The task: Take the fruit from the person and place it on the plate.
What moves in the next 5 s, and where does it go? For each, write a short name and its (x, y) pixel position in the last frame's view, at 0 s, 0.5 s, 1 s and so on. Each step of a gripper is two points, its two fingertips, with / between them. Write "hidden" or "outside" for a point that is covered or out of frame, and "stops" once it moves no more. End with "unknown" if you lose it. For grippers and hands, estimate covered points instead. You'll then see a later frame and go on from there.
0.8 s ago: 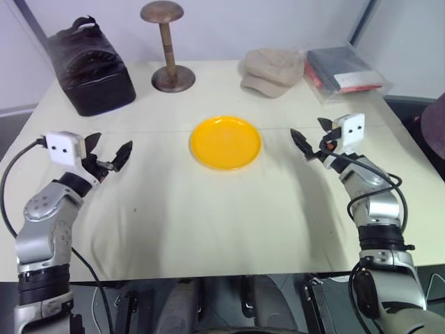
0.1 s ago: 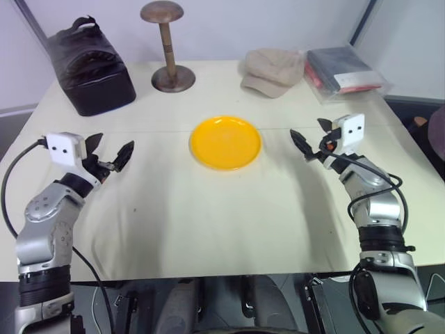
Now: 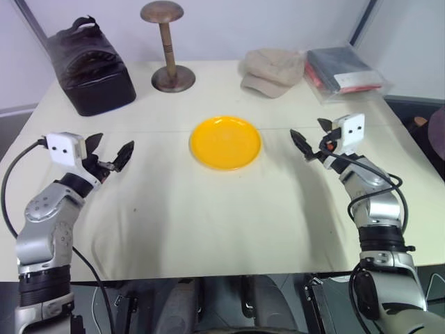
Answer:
yellow star fruit: hidden hidden hidden hidden hidden (291, 63) (295, 65) (297, 66) (298, 65) (270, 88) (224, 127)
left gripper: (104, 133)/(133, 141) (102, 132)/(133, 140) (102, 132)/(133, 140) (105, 126)/(134, 134) (114, 114)/(136, 118) (124, 101)/(138, 103) (126, 95)/(142, 103) (125, 98)/(145, 112) (124, 101)/(145, 116) (126, 116)/(149, 131) (131, 140)/(155, 154)
right gripper: (290, 129)/(318, 118) (291, 129)/(318, 118) (290, 129)/(318, 118) (290, 127)/(318, 116) (291, 121)/(319, 110) (291, 116)/(320, 103) (283, 99)/(311, 87) (282, 83)/(304, 74) (286, 78)/(304, 70) (261, 100)/(277, 90) (218, 140)/(232, 124)

